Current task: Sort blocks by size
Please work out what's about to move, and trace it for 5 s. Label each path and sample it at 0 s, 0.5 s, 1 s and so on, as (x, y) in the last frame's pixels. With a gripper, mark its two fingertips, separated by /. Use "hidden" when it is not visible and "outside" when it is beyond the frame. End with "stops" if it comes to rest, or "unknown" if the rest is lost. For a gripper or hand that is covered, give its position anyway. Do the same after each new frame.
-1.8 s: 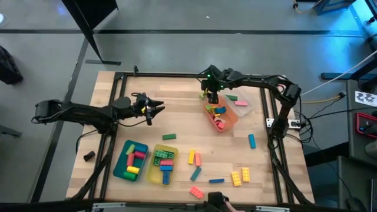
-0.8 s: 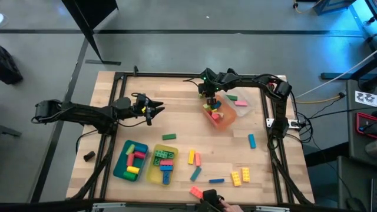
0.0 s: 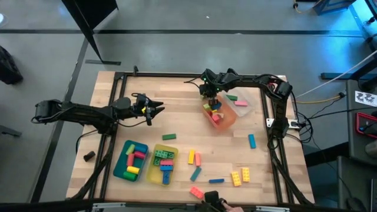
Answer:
robot's left gripper: (164, 104)/(165, 108) (164, 104)/(165, 108) (164, 104)/(165, 108) (164, 104)/(165, 108) (167, 104)/(168, 108) (167, 103)/(169, 107) (170, 112)/(171, 116) (169, 129)/(169, 134) (167, 133)/(167, 138) (166, 136)/(166, 141) (167, 125)/(167, 130)
robot's right gripper: (207, 94)/(206, 93) (209, 91)/(208, 89) (212, 100)/(211, 98) (217, 114)/(217, 111) (217, 113)/(217, 111) (217, 113)/(217, 110) (217, 116)/(216, 107) (216, 116)/(215, 107) stops

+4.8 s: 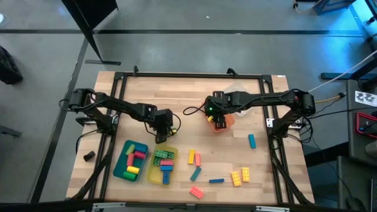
green rectangular block: (169, 133) (169, 131) (169, 129) (169, 127) (170, 127) (179, 122) (187, 118) (189, 118) (189, 119) (190, 119) hidden
robot's left gripper: (167, 130)/(167, 135) (168, 122)/(169, 126) (169, 121)/(169, 126) (166, 123)/(166, 128) (168, 124)/(168, 127) (184, 124)/(184, 127) (193, 122)/(192, 123) (195, 124)/(193, 126) (195, 124)/(193, 126) (197, 120)/(195, 125) (191, 108)/(190, 113)
robot's right gripper: (213, 116)/(213, 107) (213, 116)/(213, 107) (213, 116)/(213, 107) (213, 116)/(213, 107) (214, 113)/(214, 103) (208, 118)/(206, 109) (199, 126)/(195, 116) (198, 124)/(195, 114) (197, 122)/(196, 118) (199, 121)/(198, 117) (219, 106)/(219, 103)

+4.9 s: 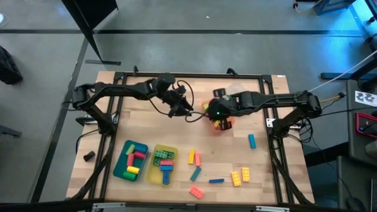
blue rectangular block: (252, 141) (252, 141) (252, 141) (252, 141) (252, 141) (252, 141) (252, 141) (253, 142) (249, 142) (243, 133) hidden
robot's left gripper: (194, 111)/(192, 116) (187, 109)/(185, 114) (177, 106)/(174, 113) (159, 105)/(158, 113) (155, 108)/(154, 116) (150, 108)/(149, 116) stops
robot's right gripper: (214, 111)/(213, 108) (241, 93)/(241, 89) (245, 93)/(246, 90) (246, 111)/(248, 109) (255, 127)/(259, 125) (248, 136)/(255, 133) (248, 139)/(256, 136) (250, 141)/(256, 139) (247, 141)/(250, 139) (239, 135)/(242, 133) (238, 105)/(241, 102)

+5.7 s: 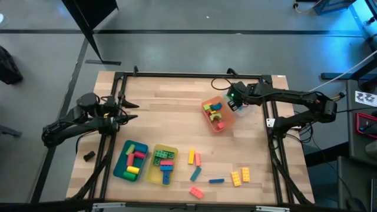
red studded brick: (198, 160) (198, 160) (198, 160) (198, 160) hidden hidden hidden hidden (182, 153) (171, 152) (165, 162)
robot's left gripper: (139, 107)/(138, 115) (144, 109)/(143, 116) (146, 109)/(145, 116) stops
robot's right gripper: (238, 99)/(244, 95) (222, 108)/(227, 105) (208, 125)/(212, 122) (201, 146)/(206, 143) (199, 155)/(204, 151) (195, 158)/(200, 155) (195, 159)/(200, 156) (195, 156)/(197, 154) (178, 151)/(180, 149) (165, 149)/(166, 146) (163, 155)/(164, 148)

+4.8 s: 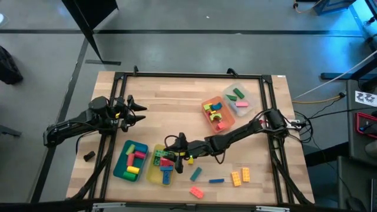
robot's right gripper: (162, 155)/(164, 149) (168, 158)/(169, 151) (184, 156)/(186, 151) (191, 151)/(194, 148) (187, 156)/(190, 153) (189, 157)/(192, 154) (203, 151)/(206, 148) (207, 152)/(210, 148) (206, 153)/(208, 149) (206, 158)/(204, 148) (213, 152)/(206, 145)

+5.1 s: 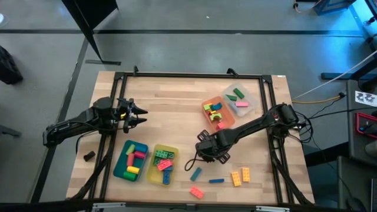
yellow rectangular block: hidden hidden hidden hidden hidden hidden (236, 90) (238, 91) (240, 99) stops
robot's right gripper: (212, 152)/(205, 145) (213, 152)/(207, 146) (210, 151)/(207, 148) (206, 142)/(204, 139) (219, 116)/(217, 112) (227, 100)/(227, 96) (233, 93)/(234, 89) (236, 93)/(238, 90) (239, 96)/(242, 90) (240, 94)/(243, 88) (234, 108)/(237, 101)

